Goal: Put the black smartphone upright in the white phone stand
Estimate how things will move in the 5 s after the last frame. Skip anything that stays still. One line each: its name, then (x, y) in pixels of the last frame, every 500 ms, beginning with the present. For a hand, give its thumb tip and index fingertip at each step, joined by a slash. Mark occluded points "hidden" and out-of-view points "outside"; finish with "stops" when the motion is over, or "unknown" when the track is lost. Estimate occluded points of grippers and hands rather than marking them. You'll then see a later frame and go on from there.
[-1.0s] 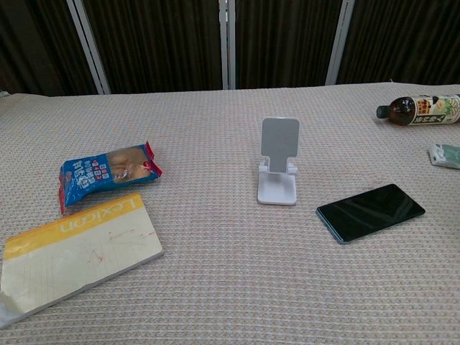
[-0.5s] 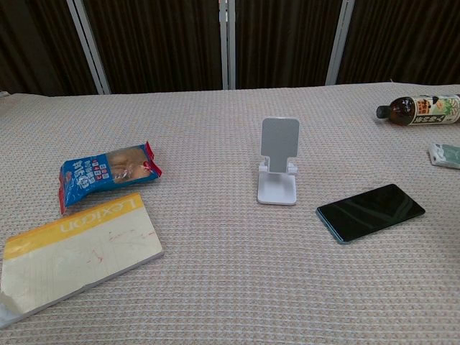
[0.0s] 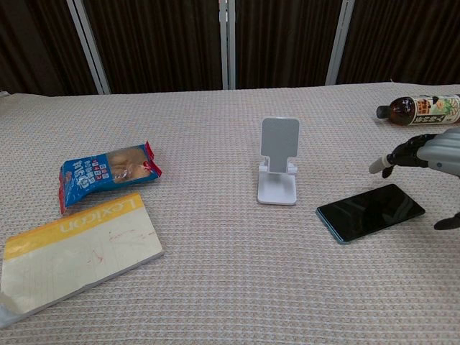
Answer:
black smartphone: (371, 213) (371, 213) (373, 215) (366, 194) (318, 140) (279, 108) (281, 109) (291, 116) (292, 122) (287, 124) (285, 124)
five-fingered robot hand: (435, 227)/(397, 152) (415, 229)/(378, 165) (405, 231)/(374, 176) (396, 209)/(369, 152) (352, 146)/(313, 86) (310, 104)/(259, 59) (308, 104)/(246, 70) (316, 111)/(249, 78) (316, 117)/(250, 86) (315, 120)/(247, 86) (325, 113)/(259, 69)

